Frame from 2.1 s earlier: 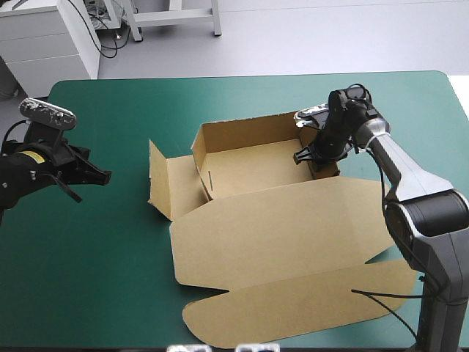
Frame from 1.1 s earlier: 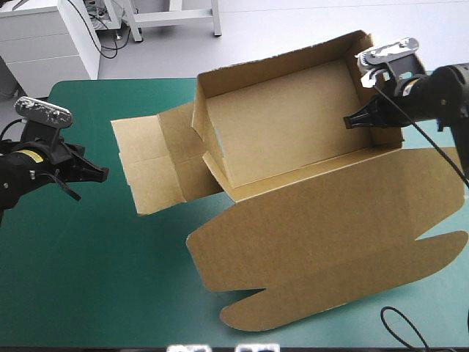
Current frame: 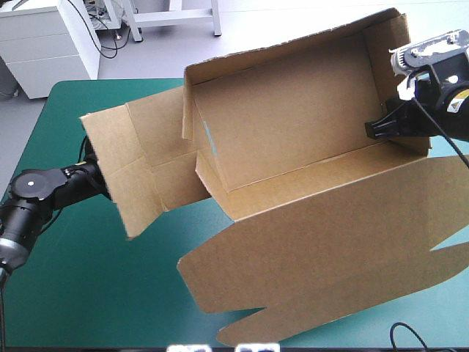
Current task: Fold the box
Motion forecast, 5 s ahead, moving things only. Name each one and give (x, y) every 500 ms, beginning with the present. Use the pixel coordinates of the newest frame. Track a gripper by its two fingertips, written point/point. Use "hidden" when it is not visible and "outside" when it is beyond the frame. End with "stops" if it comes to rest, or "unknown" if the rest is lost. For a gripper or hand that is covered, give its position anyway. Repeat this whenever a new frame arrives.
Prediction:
brown cardboard box: (306, 177) (316, 176) (320, 175) (321, 173) (322, 172) (322, 170) (309, 168) (291, 165) (274, 162) (266, 166) (262, 173)
left gripper: (150, 175)/(150, 175) (195, 162)/(195, 162) (195, 148)/(195, 148) (199, 143)/(199, 144) (204, 140)/(204, 142) (209, 136)/(209, 140) (203, 130)/(206, 133) (195, 123)/(200, 124) (186, 116)/(195, 115) (181, 115)/(190, 114) (177, 116)/(186, 116)
right gripper: (386, 112)/(394, 111) (390, 111)/(397, 109) (386, 110)/(394, 108) (383, 108)/(391, 106) (381, 105)/(388, 104) (378, 103)/(385, 102) (363, 102)/(371, 100) (345, 101)/(352, 99) (327, 99)/(333, 98) (319, 103)/(326, 102) (316, 109)/(323, 108)

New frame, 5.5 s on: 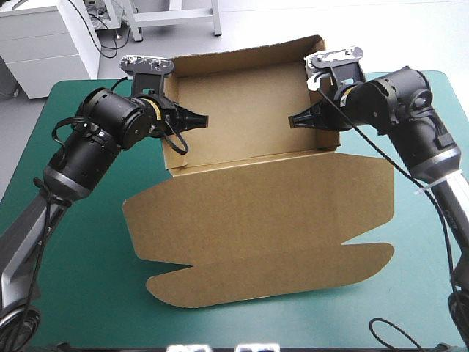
brown cardboard box: (258, 180) (261, 202) (264, 224) (266, 236) (266, 242) (266, 241) stops
left gripper: (174, 117)/(182, 117) (183, 135)/(190, 135) (192, 152)/(199, 153) (198, 164)/(204, 166) (200, 172)/(206, 174) (197, 168)/(207, 171) (191, 158)/(208, 165) (102, 162)/(125, 182) (85, 243)/(100, 262) (96, 281)/(107, 294) (98, 279)/(109, 292)
right gripper: (313, 114)/(320, 113) (312, 133)/(318, 132) (312, 152)/(317, 152) (310, 163)/(316, 162) (308, 167)/(314, 166) (304, 167)/(321, 163) (300, 165)/(332, 158) (303, 152)/(342, 144) (303, 151)/(342, 143) (300, 156)/(336, 149) (296, 169)/(322, 164)

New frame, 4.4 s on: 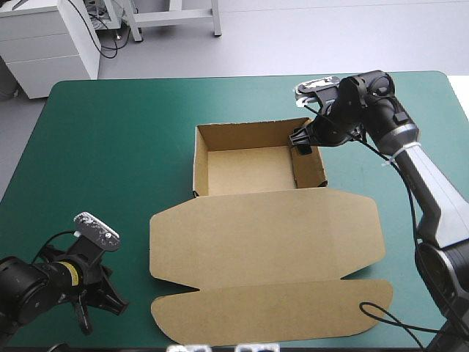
brown cardboard box: (265, 238) (265, 238) (274, 246) (304, 217) (375, 196) (399, 192) (405, 192) stops
left gripper: (95, 282)/(106, 295) (98, 279)/(109, 292) (98, 279)/(109, 293) (98, 281)/(109, 294) (97, 281)/(108, 294) (97, 280)/(108, 293) (98, 277)/(109, 291) (100, 271)/(112, 285) (102, 264)/(114, 280) (104, 259)/(117, 275) (97, 261)/(110, 278)
right gripper: (301, 153)/(339, 145) (296, 167)/(325, 161) (302, 166)/(311, 164) (339, 139)/(344, 138) (434, 138)/(440, 138) (454, 142)/(466, 143) (446, 133)/(468, 135) (430, 103)/(465, 104) (415, 73)/(462, 74) (384, 149)/(434, 142) (390, 234)/(437, 227)

